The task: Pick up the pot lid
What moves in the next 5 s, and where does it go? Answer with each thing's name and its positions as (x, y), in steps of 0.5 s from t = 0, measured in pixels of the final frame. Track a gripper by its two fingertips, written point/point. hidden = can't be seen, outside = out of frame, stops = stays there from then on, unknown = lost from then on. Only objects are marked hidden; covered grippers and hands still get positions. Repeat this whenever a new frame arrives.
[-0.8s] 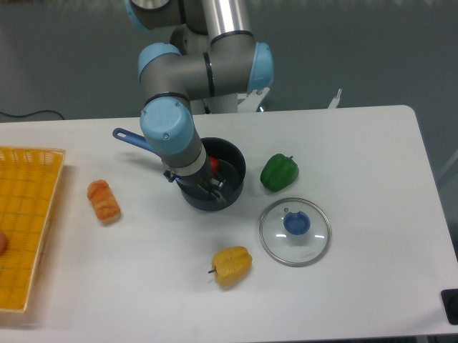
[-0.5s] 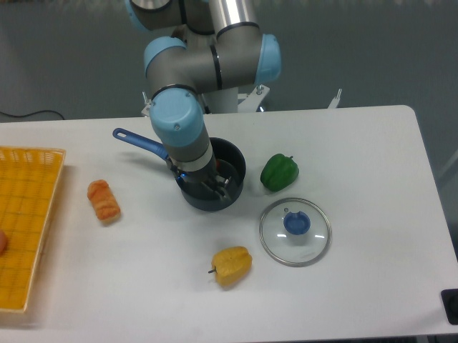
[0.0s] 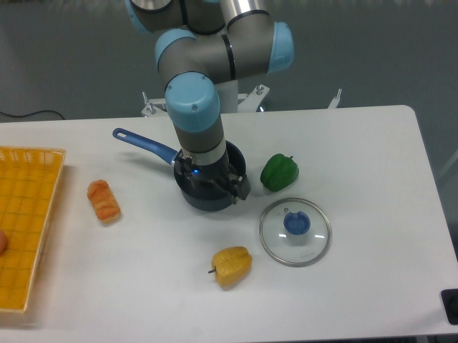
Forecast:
gripper: (236, 200)/(199, 185) (247, 195)/(209, 182) (269, 199)/(229, 189) (297, 199)/(256, 195) (309, 211)/(269, 212) (315, 222)/(276, 223) (321, 225)/(282, 225) (323, 227)/(285, 226) (322, 228)/(284, 227) stops

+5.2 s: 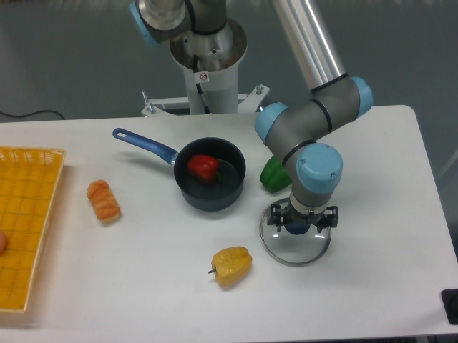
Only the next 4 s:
glass pot lid with blue knob: (295, 232) (295, 232) (295, 232) (296, 232) (299, 227) (299, 217) (293, 207) (278, 199) (272, 198)
gripper: (317, 228)/(280, 227) (314, 228)/(281, 226) (311, 227)/(283, 226) (309, 227)/(285, 226) (314, 224)/(289, 222) (313, 215)/(287, 212) (307, 204)/(281, 198) (291, 198)/(265, 191) (284, 198)/(257, 190)

